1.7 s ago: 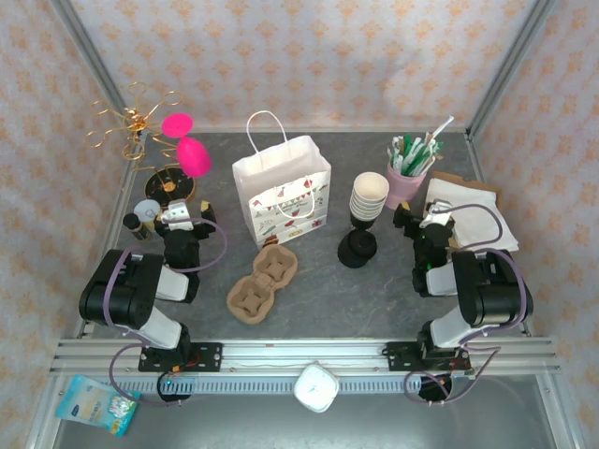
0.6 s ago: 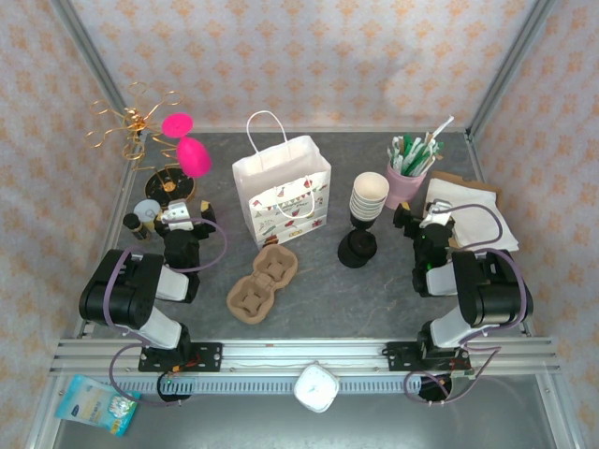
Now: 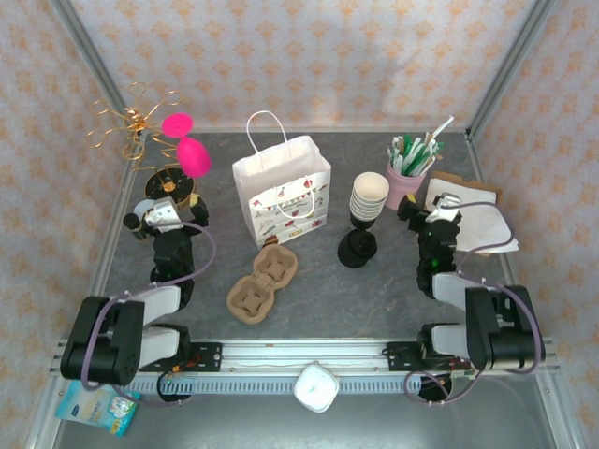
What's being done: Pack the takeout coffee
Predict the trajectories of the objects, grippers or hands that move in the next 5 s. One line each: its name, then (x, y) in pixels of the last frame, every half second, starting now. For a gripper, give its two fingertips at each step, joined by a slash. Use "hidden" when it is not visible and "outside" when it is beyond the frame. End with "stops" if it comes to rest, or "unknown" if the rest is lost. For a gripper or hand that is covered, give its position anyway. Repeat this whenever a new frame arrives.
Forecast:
black paper coffee cup: (369, 195) (369, 195) (369, 195) (369, 195) (369, 195) (366, 195) (365, 188) (369, 173) (350, 205) (322, 268) (316, 273)
robot's left gripper: (157, 206)/(191, 195) (160, 206)/(187, 190) (188, 206)/(215, 196) (239, 224)/(267, 225) (257, 232)/(285, 237) (257, 230)/(286, 236) (259, 228)/(288, 235) (259, 222)/(288, 229) (251, 229)/(281, 235) (241, 232)/(271, 234) (243, 235)/(273, 237)
robot's right gripper: (412, 195)/(444, 205) (423, 196)/(447, 217) (409, 178)/(434, 197) (379, 179)/(399, 188) (380, 188)/(390, 192) (383, 188)/(385, 189) (383, 183)/(383, 183) (390, 168)/(390, 168) (366, 199)/(366, 199) (337, 256)/(337, 256) (330, 261)/(332, 261)

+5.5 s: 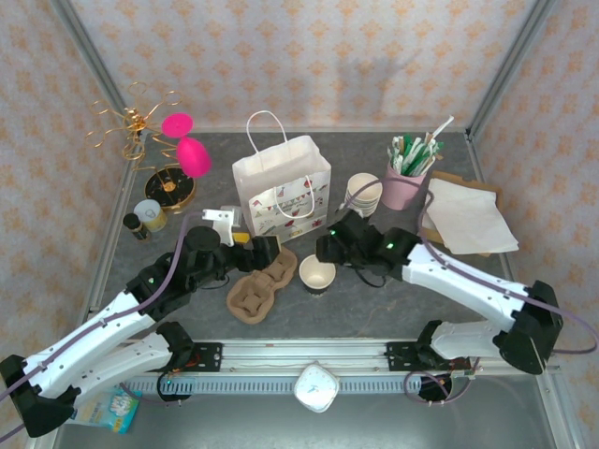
black plastic lid: hidden (360, 244) (360, 244) (358, 243) (358, 240) (355, 236) (353, 231) (338, 244) (318, 262) (314, 268) (315, 270)
robot's left gripper: (248, 235)/(277, 238) (270, 232)/(296, 237) (271, 232)/(299, 237) (271, 232)/(299, 237) (271, 232)/(299, 237) (271, 232)/(299, 237) (261, 232)/(290, 236) (244, 236)/(275, 238) (235, 242)/(266, 242) stops
robot's right gripper: (323, 247)/(345, 247) (355, 234)/(382, 241) (352, 237)/(376, 243) (351, 237)/(374, 243) (351, 238)/(375, 243) (352, 235)/(375, 240) (350, 228)/(374, 232) (319, 245)/(344, 242) (307, 266)/(332, 258) (306, 269)/(330, 261) (305, 272)/(329, 263)

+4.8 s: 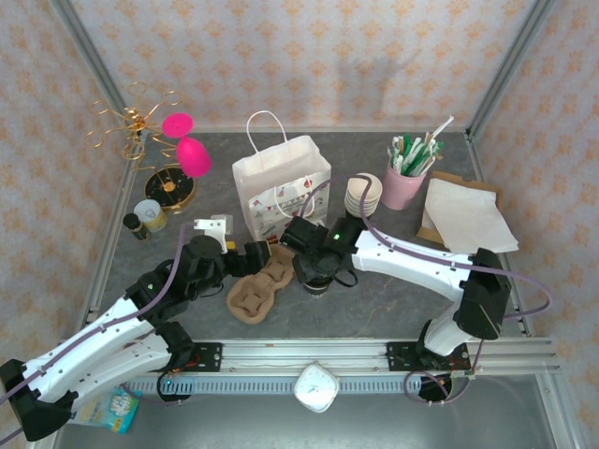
black plastic lid: (314, 269) (315, 270) (316, 271) (317, 271) (318, 271) (320, 271) (320, 271) (320, 271) (320, 270) (324, 270) (327, 269)

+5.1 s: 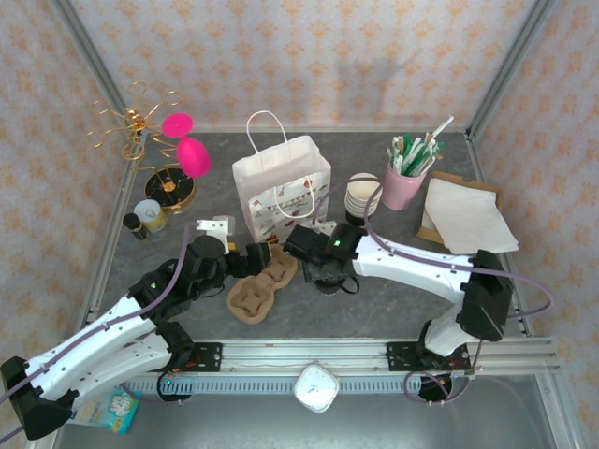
black paper coffee cup: (328, 274) (355, 272) (383, 269) (384, 269) hidden hidden hidden hidden hidden hidden hidden
black plastic lid: (328, 269) (356, 267) (385, 265) (385, 266) hidden hidden hidden hidden hidden hidden hidden
robot's left gripper: (234, 245)/(266, 245) (234, 245)/(266, 245) (234, 244)/(266, 245) (228, 237)/(260, 236) (204, 250)/(235, 240) (190, 258)/(219, 244) (185, 261)/(213, 246) stops
robot's right gripper: (316, 269)/(343, 264) (367, 258)/(393, 262) (371, 258)/(405, 265) (339, 235)/(377, 235) (272, 285)/(296, 267) (258, 289)/(274, 272) (257, 285)/(270, 272) (258, 285)/(268, 275) (259, 285)/(269, 275) (257, 281)/(268, 272) (263, 285)/(274, 276)

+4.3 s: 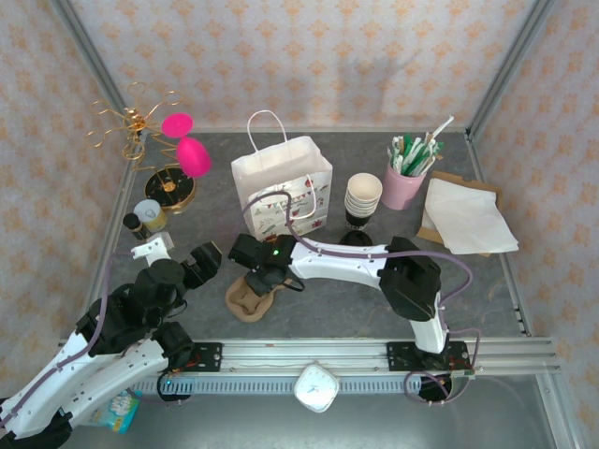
brown pulp cup carrier: (262, 283) (266, 284) (269, 284) (272, 285) (274, 281) (275, 277) (276, 276) (278, 274) (277, 274) (276, 272) (277, 269)
robot's left gripper: (185, 262)/(213, 247) (185, 262)/(213, 247) (190, 266)/(217, 251) (216, 290)/(231, 281) (224, 288)/(237, 280) (227, 285)/(239, 278) (235, 284)/(243, 280) (238, 283)/(240, 282) (242, 279)/(242, 278) stops
robot's right gripper: (259, 284)/(269, 275) (261, 283)/(273, 275) (263, 284)/(276, 276) (268, 287)/(282, 280) (267, 284)/(281, 277) (266, 280)/(280, 273) (267, 275)/(280, 269) (269, 277)/(282, 271) (267, 283)/(286, 274) (267, 283)/(286, 274) (267, 276)/(283, 268)

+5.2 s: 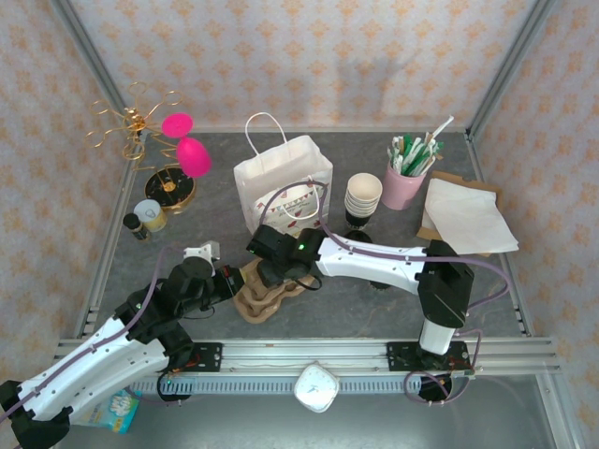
brown pulp cup carrier: (278, 268) (275, 277) (273, 285) (272, 286) (272, 286) (272, 286) (272, 285) (271, 282) (276, 270) (290, 259) (317, 258)
robot's left gripper: (243, 275)/(243, 275) (237, 272)/(246, 269) (233, 264)/(245, 259) (223, 266)/(236, 261) (222, 267)/(235, 261) (221, 268)/(234, 262) (221, 268)/(234, 262) (220, 266)/(234, 261) (220, 263)/(233, 258) (225, 258)/(237, 254) (252, 267)/(260, 264)
robot's right gripper: (268, 275)/(282, 268) (269, 271)/(282, 265) (274, 262)/(290, 256) (264, 282)/(280, 274) (265, 284)/(279, 276) (267, 283)/(279, 276) (267, 282)/(279, 275) (266, 280)/(278, 274) (267, 270)/(279, 264) (283, 254)/(296, 250) (311, 253)/(324, 250)

